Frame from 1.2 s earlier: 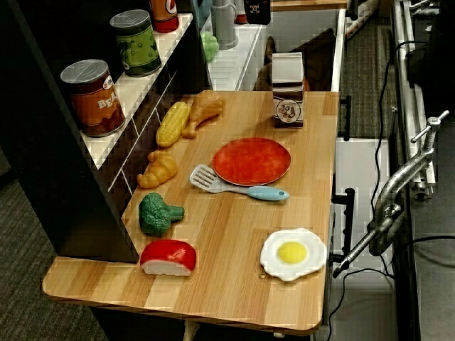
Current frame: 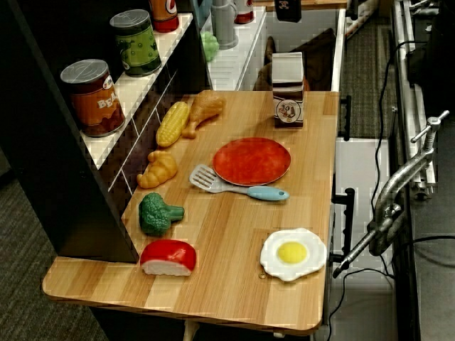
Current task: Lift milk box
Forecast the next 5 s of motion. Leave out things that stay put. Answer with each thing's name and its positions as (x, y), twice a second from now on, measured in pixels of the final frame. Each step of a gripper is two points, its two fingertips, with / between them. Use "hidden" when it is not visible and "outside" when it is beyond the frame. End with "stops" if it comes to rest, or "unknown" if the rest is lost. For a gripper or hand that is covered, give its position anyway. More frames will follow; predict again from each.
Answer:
black gripper: (289, 21)/(290, 5) (285, 30)/(288, 14) (280, 40)/(285, 22) (275, 46)/(280, 28) (269, 50)/(274, 31) (264, 54)/(269, 35) (267, 63)/(272, 44) (270, 72)/(276, 52) (273, 81)/(279, 61) (271, 89)/(277, 71) (270, 91)/(275, 75)

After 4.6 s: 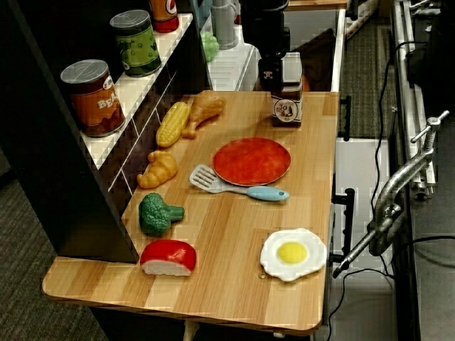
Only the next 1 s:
milk carton: (287, 90) (286, 90) (271, 53)
black gripper: (271, 91)/(277, 72) (270, 91)/(275, 76) (254, 56)/(259, 44)

